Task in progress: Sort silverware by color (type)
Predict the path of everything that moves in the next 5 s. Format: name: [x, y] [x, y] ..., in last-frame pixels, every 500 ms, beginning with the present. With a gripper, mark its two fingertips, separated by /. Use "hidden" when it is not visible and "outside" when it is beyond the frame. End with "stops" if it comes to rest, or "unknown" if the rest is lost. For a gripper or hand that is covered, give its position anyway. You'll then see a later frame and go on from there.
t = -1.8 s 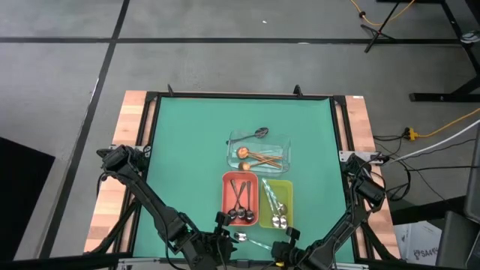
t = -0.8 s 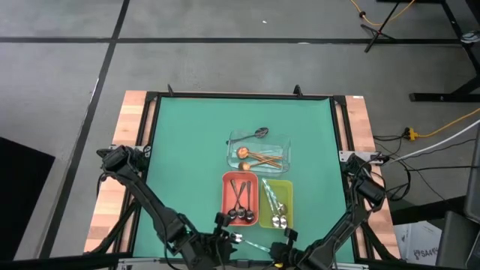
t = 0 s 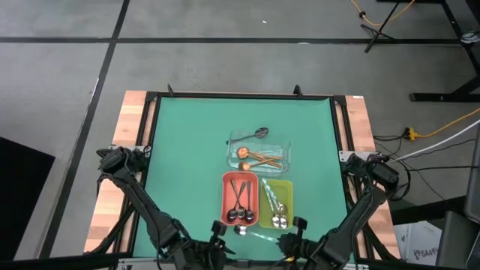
silver spoon with light blue handle: [256, 235] [272, 223] [284, 213] [280, 207] [277, 204] [275, 203] [275, 202] [273, 203] [271, 203] stops
robot's left gripper: [235, 254]/[234, 259] [235, 254]/[234, 259] [241, 243]/[240, 248] [248, 231]/[248, 236] [250, 228]/[249, 233] stops
robot's right gripper: [277, 241]/[277, 240] [295, 218]/[295, 218] [303, 205]/[303, 204] [296, 190]/[295, 189] [291, 179]/[290, 179] [282, 188]/[282, 188] [282, 189]/[282, 189] [281, 188]/[281, 188] [280, 189]/[279, 189] [273, 191]/[270, 191] [272, 192]/[269, 191]

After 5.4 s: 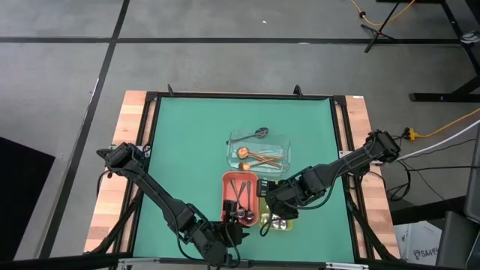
robot's left gripper: [250, 227]/[249, 233] [256, 216]/[255, 221] [266, 190]/[266, 195] [271, 152]/[272, 156] [262, 113]/[263, 116] [251, 113]/[253, 115] [243, 127]/[244, 129] [243, 132]/[245, 134] [245, 135]/[246, 137] [251, 126]/[252, 128] [238, 136]/[240, 138]
robot's right gripper: [273, 192]/[267, 191] [275, 187]/[269, 184] [292, 174]/[288, 168] [311, 164]/[309, 157] [318, 162]/[317, 155] [310, 169]/[309, 163] stops

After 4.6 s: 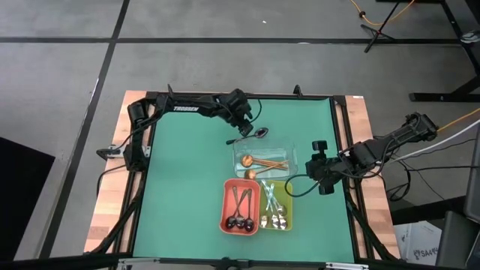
robot's left gripper: [250, 127]/[251, 129] [236, 137]/[237, 139] [229, 142]/[231, 144] [231, 137]/[233, 139] [234, 144]/[236, 145] [231, 143]/[233, 144] [232, 142]/[234, 143] [233, 144]/[234, 145] [234, 151]/[236, 152] stops

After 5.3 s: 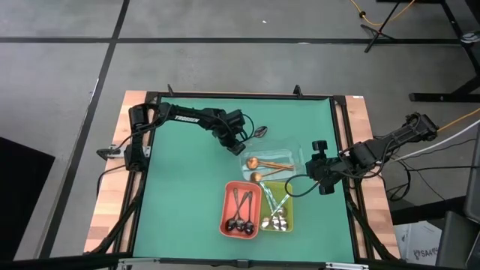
robot's left gripper: [234, 150]/[236, 152] [234, 149]/[236, 151] [233, 150]/[236, 152] [233, 151]/[236, 152] [234, 149]/[236, 150] [236, 152]/[238, 152] [234, 143]/[236, 143] [243, 128]/[246, 128] [247, 124]/[249, 127] [245, 131]/[246, 134] [243, 130]/[243, 133]

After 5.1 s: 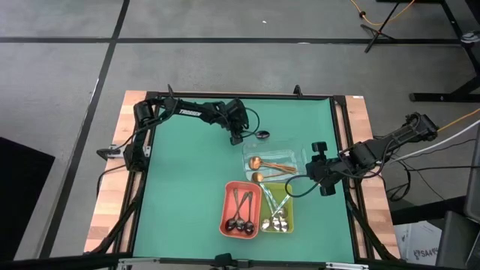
black spoon: [250, 133] [250, 131] [248, 131] [235, 139] [221, 149] [212, 155] stops
robot's left gripper: [242, 131]/[243, 134] [241, 133]/[241, 134] [241, 133]/[241, 133] [228, 140]/[228, 140] [212, 153]/[212, 153] [207, 157]/[207, 158] [207, 157]/[207, 160] [209, 155]/[209, 158] [217, 154]/[217, 156] stops

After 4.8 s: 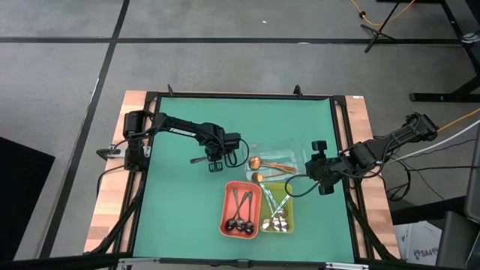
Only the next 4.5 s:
black spoon: [212, 156] [212, 156] [212, 156] [218, 161] [226, 168] [234, 175] [239, 195] [242, 205] [242, 209] [242, 214]
robot's left gripper: [214, 155]/[214, 157] [215, 155]/[215, 157] [215, 156]/[215, 156] [216, 147]/[216, 147] [233, 131]/[233, 131] [253, 163]/[253, 163] [252, 189]/[252, 189] [249, 201]/[249, 201] [242, 212]/[242, 212] [243, 209]/[242, 210]

